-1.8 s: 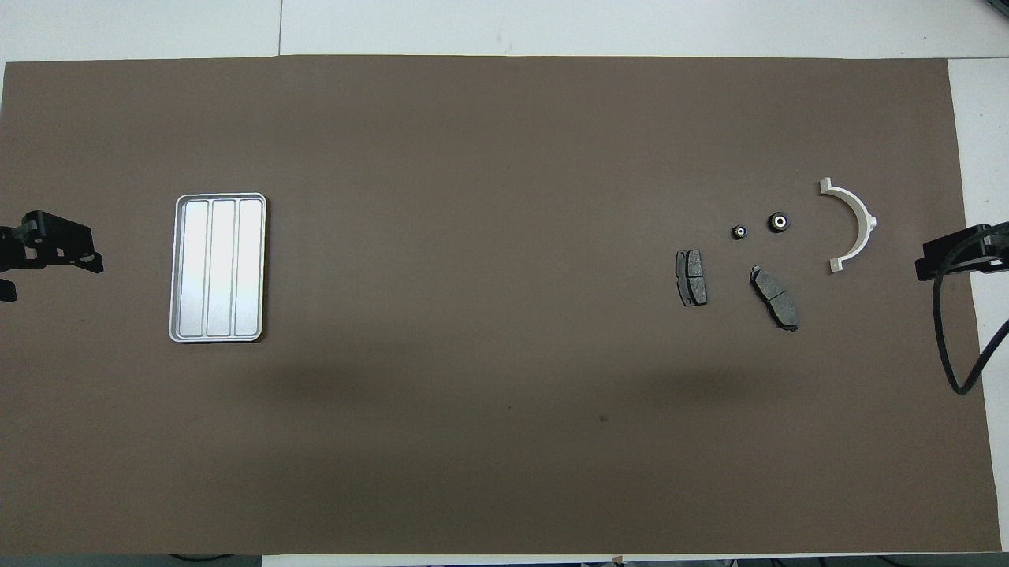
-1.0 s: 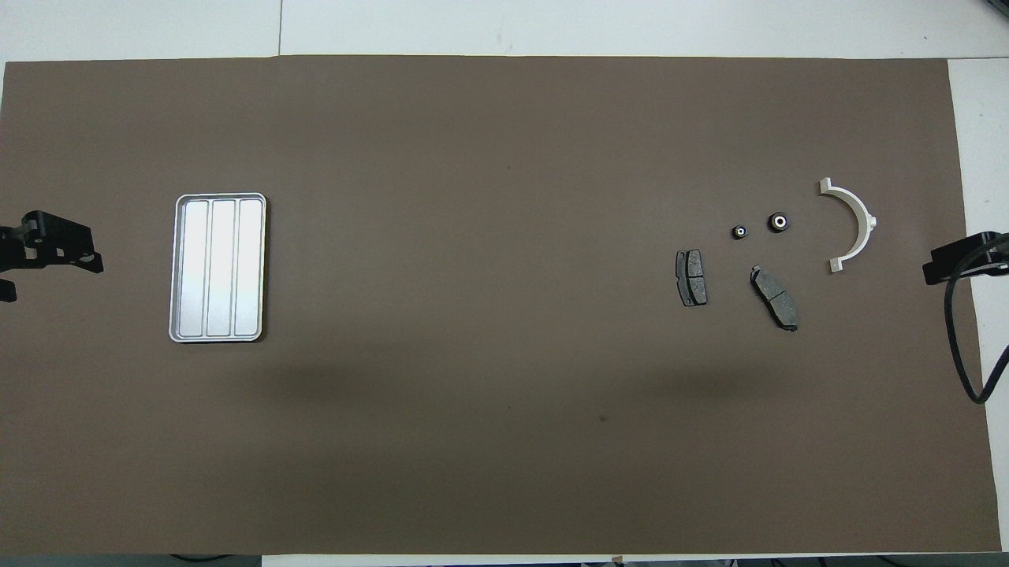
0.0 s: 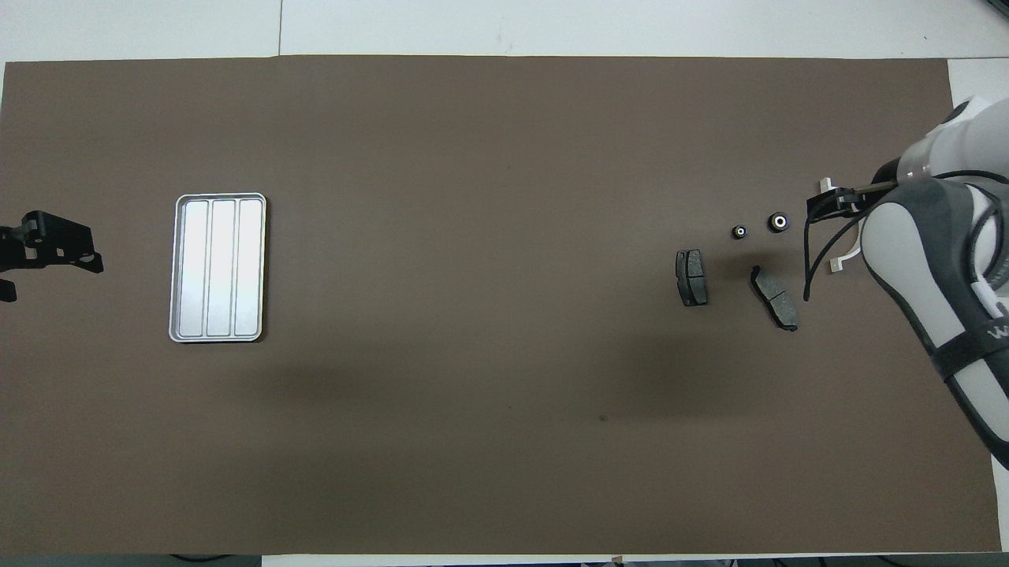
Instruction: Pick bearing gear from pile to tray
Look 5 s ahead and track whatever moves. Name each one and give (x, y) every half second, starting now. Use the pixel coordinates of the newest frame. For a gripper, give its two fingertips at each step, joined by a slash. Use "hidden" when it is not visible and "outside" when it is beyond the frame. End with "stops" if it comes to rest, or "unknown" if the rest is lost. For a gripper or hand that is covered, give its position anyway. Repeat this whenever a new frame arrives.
larger black bearing gear: (777, 222) (777, 222) (777, 222) (777, 222) (778, 222) (780, 218) (788, 199) hidden hidden hidden hidden
robot's right gripper: (875, 209)/(812, 215) (822, 206)/(766, 213) (809, 215)/(756, 222) (806, 215)/(753, 221) (799, 215)/(755, 220) (786, 215)/(766, 217) (797, 192)/(775, 194) (727, 164)/(703, 165) (570, 224)/(545, 223) (499, 284)/(476, 285) (491, 295)/(470, 296)

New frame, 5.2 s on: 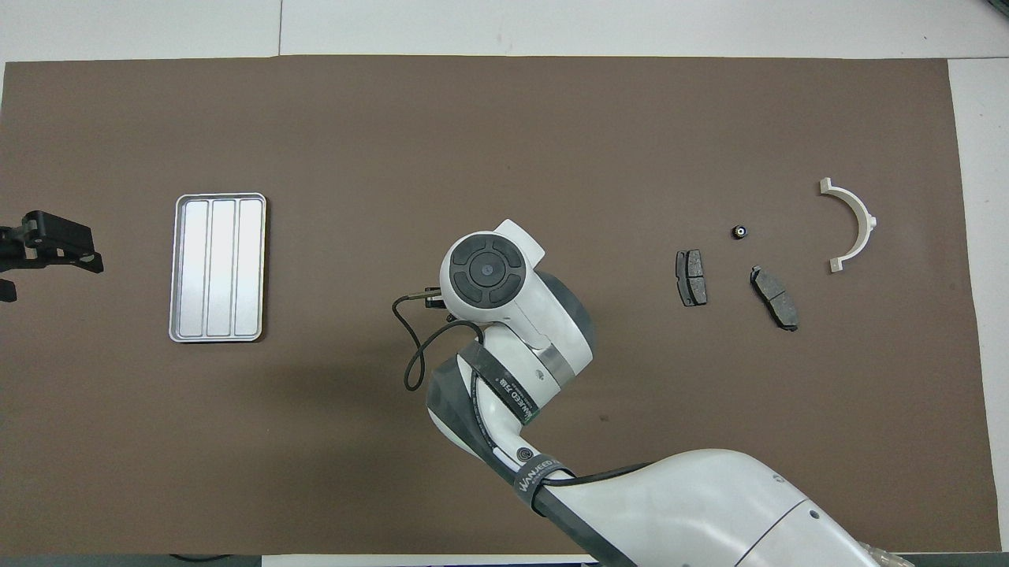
robot's left gripper: (91, 263)/(9, 290) (91, 263)/(9, 290) (91, 263)/(9, 290) (91, 263)/(9, 290) (95, 263)/(12, 290) (162, 243)/(85, 279) (352, 235)/(292, 274) (457, 249)/(410, 280) (490, 255)/(444, 285) (497, 283)/(451, 310) (497, 285)/(454, 310)
robot's right gripper: (483, 299)/(462, 300) (484, 301)/(463, 302) (492, 300)/(460, 301) (555, 238)/(499, 233) (742, 160)/(683, 162) (803, 188)/(748, 192) (787, 195)/(733, 199) (771, 199)/(726, 203) (761, 207)/(717, 211) (757, 217)/(714, 222) (762, 225)/(720, 231)

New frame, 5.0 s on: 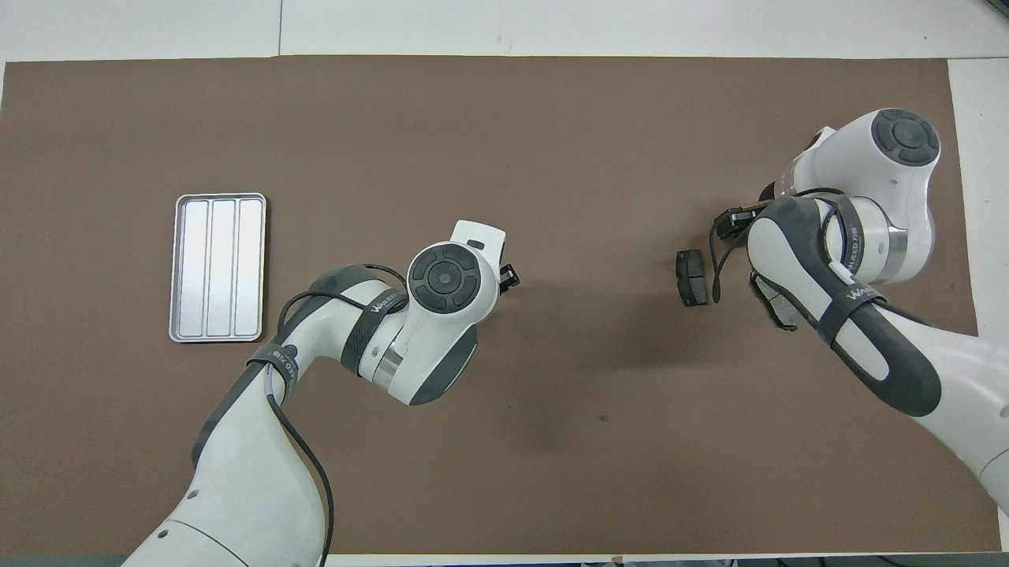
larger black bearing gear: hidden hidden hidden (291, 250) (233, 271) (219, 290) (226, 295) (229, 298) (229, 298) (229, 298) hidden
smaller black bearing gear: (739, 232) (739, 232) (739, 232) hidden hidden hidden hidden hidden hidden hidden (470, 313)
robot's left gripper: (497, 285)/(454, 310) (488, 294)/(470, 304) (443, 266)/(426, 277) (295, 239)/(275, 250) (237, 261)/(217, 270) (223, 279)/(204, 288) (233, 286)/(215, 295) (243, 282)/(205, 300) (236, 242)/(184, 267) (305, 217)/(253, 247) (401, 227)/(348, 260)
robot's right gripper: (762, 225)/(721, 232) (750, 228)/(734, 230) (742, 221)/(729, 223) (669, 181)/(653, 182) (518, 263)/(501, 263) (472, 307)/(457, 308) (470, 307)/(456, 307) (477, 310)/(464, 311) (488, 309)/(456, 312) (513, 280)/(456, 280) (622, 196)/(557, 197)

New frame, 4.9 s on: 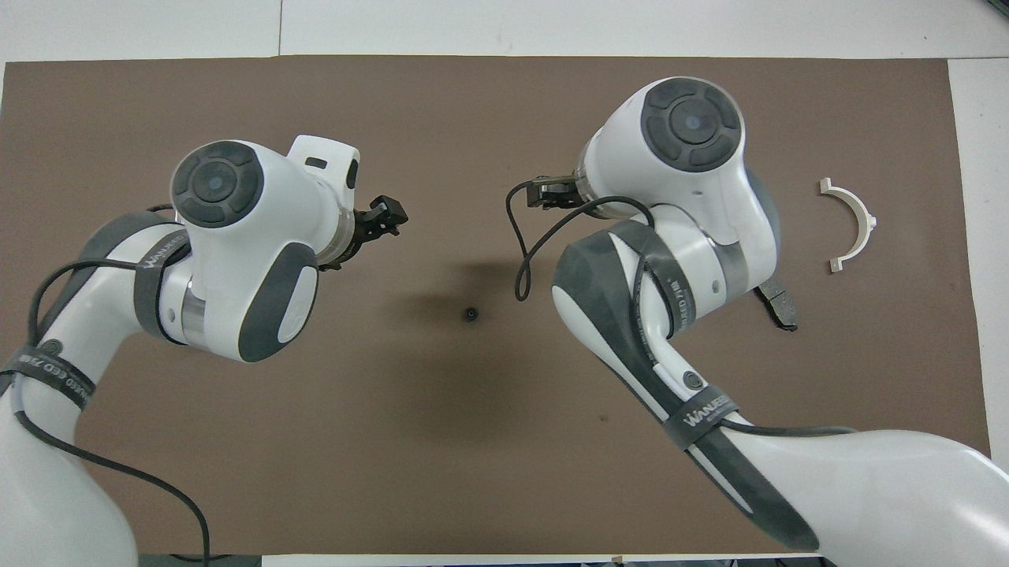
smaller black bearing gear: (470, 313) hidden hidden hidden hidden hidden hidden hidden hidden (304, 254) (202, 241)
robot's left gripper: (388, 226)/(334, 258) (489, 255)/(441, 285) (495, 284)/(449, 311) (505, 293)/(460, 320) (499, 299)/(461, 321) (493, 300)/(463, 317) (490, 300)/(460, 316) (479, 305)/(465, 312) (454, 295)/(442, 302) (296, 241)/(283, 248) (202, 230)/(189, 237)
robot's right gripper: (606, 203)/(542, 204) (756, 171)/(689, 177) (883, 175)/(806, 172) (953, 227)/(862, 220) (962, 235)/(865, 228) (969, 233)/(874, 229) (989, 235)/(894, 230) (987, 238)/(893, 232) (986, 250)/(891, 245) (990, 258)/(895, 252) (994, 258)/(899, 254)

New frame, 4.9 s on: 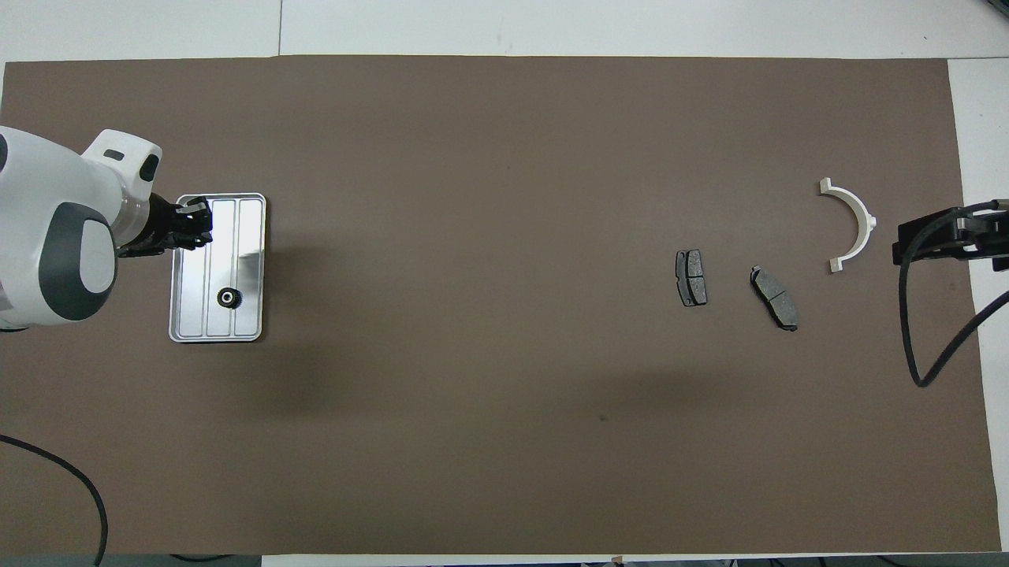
robot's left gripper: (203, 233)/(189, 239) (215, 234)/(203, 240) (216, 237)/(204, 243) (223, 227)/(186, 245) (169, 198)/(113, 229) (158, 208)/(96, 239) (112, 220)/(40, 251) (101, 245)/(26, 275) (127, 243)/(53, 269) stops

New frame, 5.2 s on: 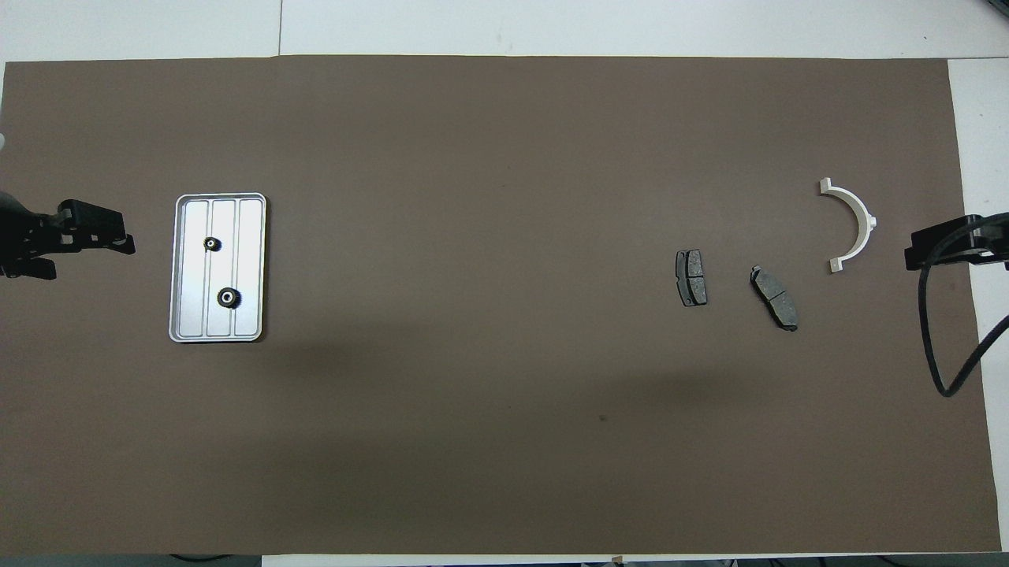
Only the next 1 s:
robot's left gripper: (124, 244)/(49, 268) (110, 239)/(32, 264) (105, 239)/(25, 261)

